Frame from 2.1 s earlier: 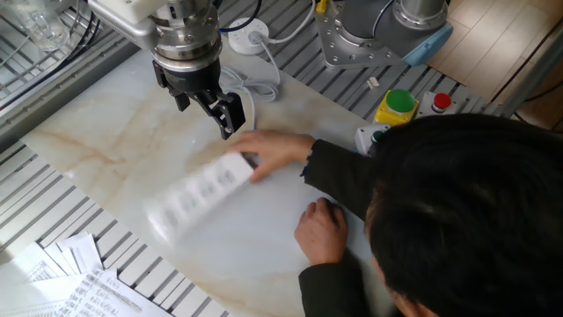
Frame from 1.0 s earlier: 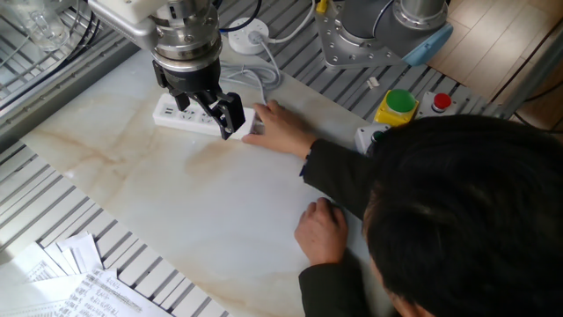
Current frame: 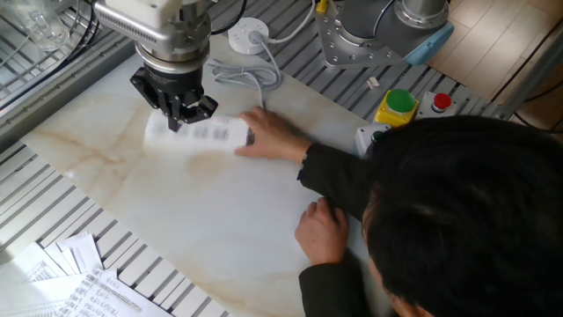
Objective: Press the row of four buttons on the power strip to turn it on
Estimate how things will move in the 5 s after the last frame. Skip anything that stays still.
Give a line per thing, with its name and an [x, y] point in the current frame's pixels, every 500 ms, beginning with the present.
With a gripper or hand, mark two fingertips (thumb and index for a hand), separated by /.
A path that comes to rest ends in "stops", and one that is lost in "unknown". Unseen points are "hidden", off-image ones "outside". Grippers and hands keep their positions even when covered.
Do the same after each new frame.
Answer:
white power strip: [197, 133] [195, 189] [186, 182] stops
human hand on the left: [236, 151]/[240, 115] [239, 166]/[221, 138] [235, 160]/[224, 134] [235, 162]/[225, 135] [235, 164]/[229, 137] [234, 158]/[227, 134] stops
gripper: [176, 124]/[176, 124] [175, 118]/[174, 118] [175, 109]/[175, 109] [164, 109]/[164, 109] [170, 117]/[169, 117] [175, 124]/[174, 124] [181, 143]/[180, 143] [188, 137]/[188, 137] [184, 133]/[183, 133] [193, 140]/[192, 140] [194, 151]/[193, 151]

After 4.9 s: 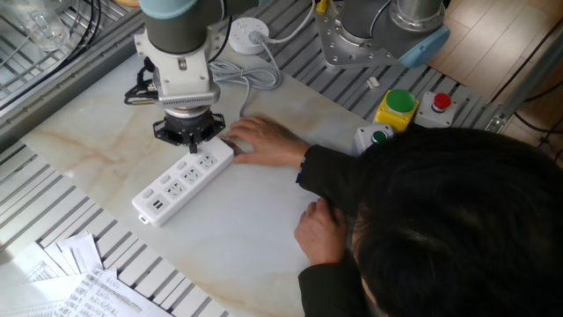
gripper: [194, 149]/[193, 149] [195, 156]/[194, 156] [199, 155]/[198, 155] [198, 147]/[198, 147] [195, 151]/[195, 151] [197, 153]/[196, 153] [198, 147]/[197, 147] [187, 150]/[187, 151] [175, 157]/[174, 157] [178, 160]/[178, 160] [184, 160]/[183, 160]

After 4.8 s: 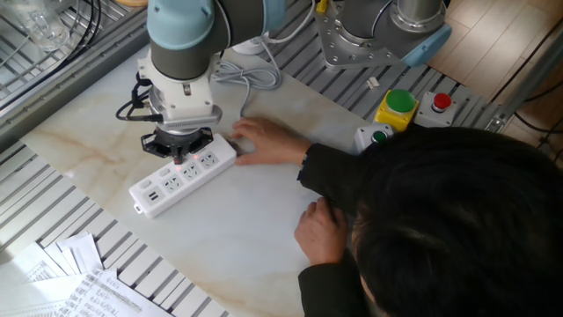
white power strip: [183, 176] [183, 176] [186, 176] [190, 176] [193, 176] [193, 176] [187, 181] [179, 188] [175, 192] stops
human hand on the left: [237, 160]/[233, 135] [237, 160]/[232, 135] [236, 165]/[229, 135] [236, 170]/[226, 136] [236, 174]/[223, 137] [235, 174]/[223, 137] [233, 173]/[220, 139] [230, 173]/[218, 148] [227, 175]/[217, 156] stops
gripper: [180, 161]/[180, 161] [187, 156]/[186, 156] [172, 161]/[172, 161] [167, 164]/[166, 164] [169, 169]/[169, 169] [177, 171]/[177, 171] [185, 157]/[185, 157] [173, 152]/[172, 152] [178, 147]/[177, 147] [184, 149]/[184, 149] [180, 152]/[179, 152]

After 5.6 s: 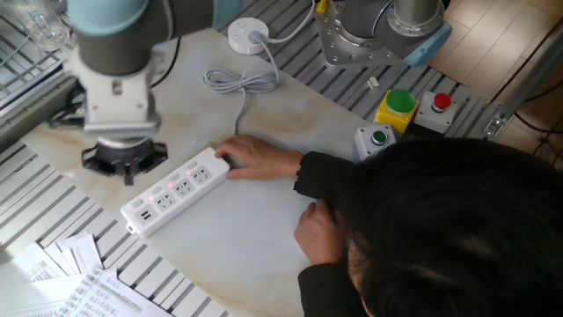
gripper: [131, 178]/[131, 179] [124, 195]/[124, 195] [130, 203]/[129, 203] [133, 204]/[132, 204] [141, 205]/[141, 205] [146, 199]/[146, 199] [131, 187]/[131, 187] [131, 189]/[130, 189] [138, 192]/[137, 192] [141, 195]/[141, 196] [145, 179]/[145, 179]

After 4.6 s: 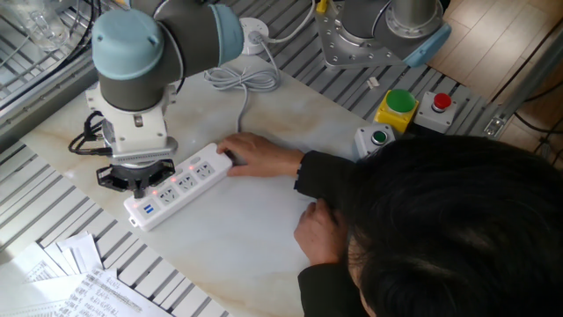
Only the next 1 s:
gripper: [142, 195]/[142, 195] [146, 177]/[145, 177] [153, 155]/[152, 155]

